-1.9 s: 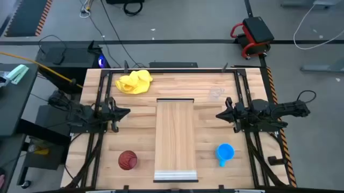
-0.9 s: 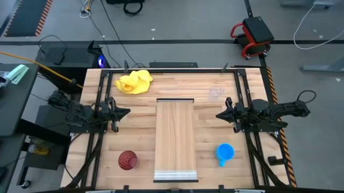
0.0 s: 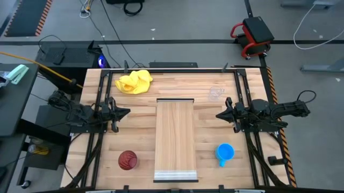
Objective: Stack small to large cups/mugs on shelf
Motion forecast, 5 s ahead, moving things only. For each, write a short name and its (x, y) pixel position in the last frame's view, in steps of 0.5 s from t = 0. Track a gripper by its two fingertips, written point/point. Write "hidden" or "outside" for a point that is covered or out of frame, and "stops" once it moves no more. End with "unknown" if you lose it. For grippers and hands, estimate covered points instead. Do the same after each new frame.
robot's left gripper: (130, 110)/(130, 111) (130, 110)/(130, 111) (130, 110)/(130, 110) (128, 107)/(128, 108) (126, 102)/(126, 103) stops
robot's right gripper: (215, 116)/(215, 116) (215, 116)/(215, 116) (216, 115)/(216, 115) (238, 98)/(237, 98) (268, 83)/(267, 83) (245, 72)/(246, 72) (236, 81)/(237, 81) (221, 89)/(222, 89) (214, 86)/(216, 85) (214, 89)/(217, 89) (210, 93)/(213, 92)

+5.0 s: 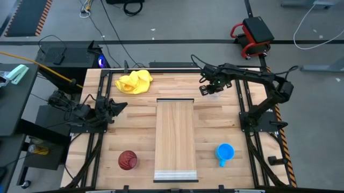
clear plastic mug: (216, 93) (216, 93) (216, 93) (216, 93) (216, 93) (216, 94) (216, 97) (208, 105) (187, 108) hidden hidden
robot's right gripper: (210, 93)/(213, 92) (208, 92)/(211, 92) (207, 93)/(210, 93) (208, 92)/(210, 91) (209, 92)/(210, 92) (213, 93)/(214, 93) (216, 89)/(216, 89) (206, 110)/(206, 110) (183, 106)/(183, 106) (180, 112)/(180, 112) (178, 116)/(178, 116)

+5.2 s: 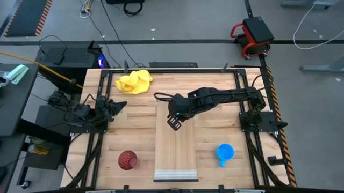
robot's left gripper: (127, 102)/(127, 102) (127, 103)/(127, 103) (127, 103)/(127, 103) (127, 103)/(127, 103) (127, 108)/(127, 109) (130, 109)/(129, 109) (150, 115)/(150, 116) (165, 118)/(165, 118) (172, 121)/(172, 122) (173, 118)/(173, 118) (173, 112)/(173, 112)
robot's right gripper: (177, 117)/(177, 117) (175, 120)/(176, 119) (172, 121)/(174, 118) (177, 116)/(179, 113) (204, 96)/(205, 94) (200, 113)/(201, 112) (191, 112)/(191, 112) (189, 110)/(189, 110) (188, 110)/(188, 110) (186, 113)/(186, 113) (186, 122)/(186, 122)

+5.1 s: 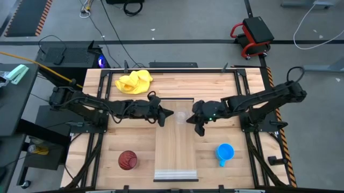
robot's left gripper: (173, 113)/(173, 113) (173, 114)/(173, 114) (173, 114)/(173, 114) (171, 113)/(171, 113) (165, 109)/(165, 109) (164, 109)/(165, 109) (163, 107)/(163, 107) (155, 103)/(155, 103) (152, 112)/(152, 112) (148, 123)/(148, 123) (147, 127)/(147, 128)
robot's right gripper: (186, 121)/(186, 121) (197, 115)/(197, 115) (192, 118)/(192, 118) (192, 117)/(192, 116) (191, 116)/(191, 116) (190, 115)/(190, 115) (192, 118)/(192, 118) (213, 115)/(213, 115) (235, 133)/(235, 133) (228, 155)/(228, 155) (221, 153)/(222, 152)

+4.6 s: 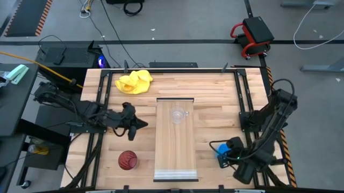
robot's right gripper: (227, 158)/(228, 158) (222, 149)/(223, 149) (223, 153)/(224, 153) (222, 152)/(224, 152) (227, 166)/(230, 166) (221, 166)/(223, 165) (224, 167)/(226, 167) (227, 165)/(230, 164) (221, 165)/(224, 165) (223, 164)/(224, 164) (220, 164)/(221, 164)

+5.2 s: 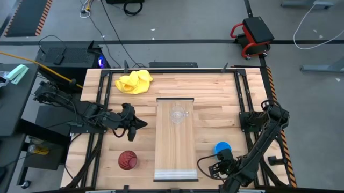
robot's right gripper: (220, 165)/(220, 165) (226, 164)/(226, 164) (230, 159)/(230, 159) (231, 160)/(231, 160) (239, 173)/(239, 173) (217, 152)/(217, 152) (220, 148)/(221, 148) (219, 147)/(222, 148) (214, 150)/(217, 150) (216, 151)/(218, 151) (219, 153)/(222, 153)

